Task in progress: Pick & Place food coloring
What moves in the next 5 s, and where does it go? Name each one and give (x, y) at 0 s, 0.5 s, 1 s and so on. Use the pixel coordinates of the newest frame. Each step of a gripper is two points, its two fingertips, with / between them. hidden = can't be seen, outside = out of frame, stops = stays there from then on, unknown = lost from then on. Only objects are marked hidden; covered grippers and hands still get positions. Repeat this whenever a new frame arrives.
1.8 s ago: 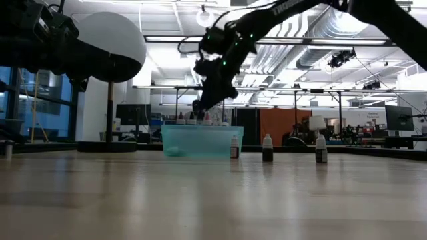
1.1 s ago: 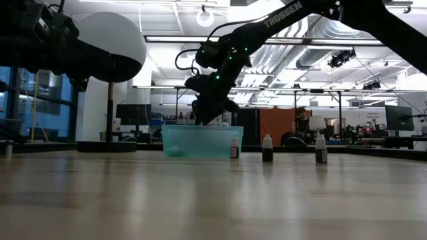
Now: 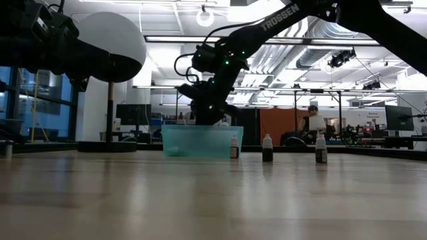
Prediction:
robot's right gripper: (196, 131)/(200, 132) (195, 130)/(201, 133) (191, 128)/(197, 131) (195, 108)/(199, 111) (258, 93)/(259, 95) (304, 74)/(304, 78) (324, 111)/(322, 114) (327, 130)/(321, 135) (321, 131)/(314, 134) (328, 155)/(322, 157) (325, 153)/(319, 156)

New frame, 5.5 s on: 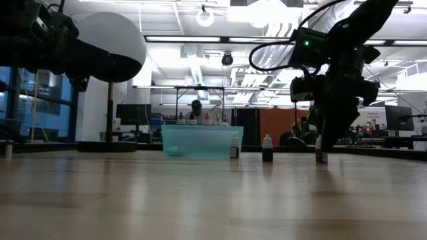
white-labeled food coloring bottle: (321, 149) (295, 117) (269, 84) (242, 54) (206, 81) (193, 109) hidden hidden hidden hidden hidden
robot's right gripper: (324, 153)/(321, 155) (322, 152)/(320, 154) (293, 116)/(292, 118) (240, 53)/(241, 56) (196, 79)/(198, 81) (191, 125)/(194, 126) (195, 137)/(198, 137) (193, 136)/(198, 137) (194, 131)/(199, 132) (217, 100)/(220, 102) (250, 98)/(254, 100)

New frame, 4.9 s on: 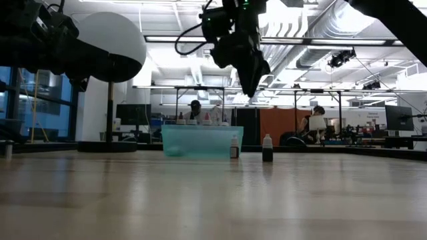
red food coloring bottle: hidden hidden hidden hidden hidden hidden (271, 133) (262, 101) (242, 64) (218, 39) (208, 82)
robot's right gripper: (250, 94)/(254, 97) (270, 122)/(274, 122) (266, 134)/(273, 137) (263, 145)/(271, 147) (266, 146)/(272, 147) (268, 146)/(270, 146) (270, 146)/(272, 146) (264, 103)/(266, 104) (238, 60)/(240, 63) (217, 37)/(219, 40) (208, 79)/(211, 80)

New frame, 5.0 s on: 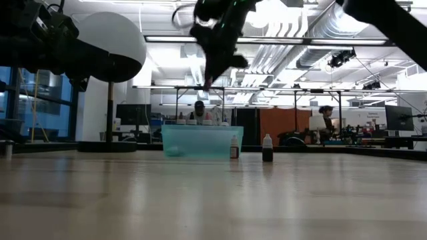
red food coloring bottle: (208, 82) (208, 120) hidden hidden hidden hidden hidden hidden hidden hidden hidden
robot's right gripper: (208, 79)/(211, 80) (207, 121)/(210, 122) (204, 135)/(208, 136) (208, 136)/(212, 136) (207, 135)/(213, 137) (207, 135)/(213, 136) (206, 120)/(211, 122) (216, 94)/(222, 96) (234, 93)/(240, 94) (251, 108)/(257, 107) (245, 104)/(252, 105)

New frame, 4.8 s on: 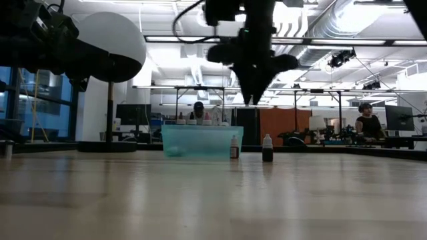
black bottle with white cap: (268, 149) (268, 149) (268, 149) (268, 149) (268, 149) (268, 149) (268, 149) (268, 149) (263, 134) (256, 109) (248, 85)
robot's right gripper: (249, 104)/(255, 104) (251, 113)/(258, 116) (269, 124)/(274, 126) (270, 122)/(277, 122) (261, 132)/(273, 133) (268, 144)/(279, 145) (264, 141)/(271, 142) (261, 142)/(266, 143) (264, 144)/(266, 144) (263, 144)/(265, 144) (252, 98)/(254, 99)

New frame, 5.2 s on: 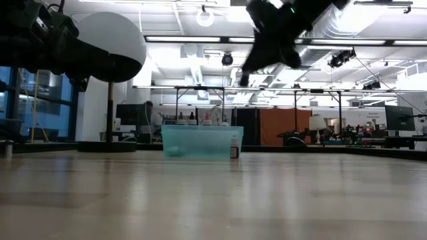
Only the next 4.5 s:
black bottle with white cap: (246, 75) (230, 70) (209, 90) (195, 118) (195, 128) (196, 133) (197, 141) (197, 144) (197, 145) hidden
robot's right gripper: (243, 73)/(245, 75) (237, 55)/(239, 57) (202, 86)/(204, 88) (193, 119)/(196, 120) (195, 123)/(198, 124) (194, 130)/(198, 131) (196, 137)/(200, 138) (198, 142)/(202, 143) (192, 144)/(204, 145) (190, 127)/(202, 128)

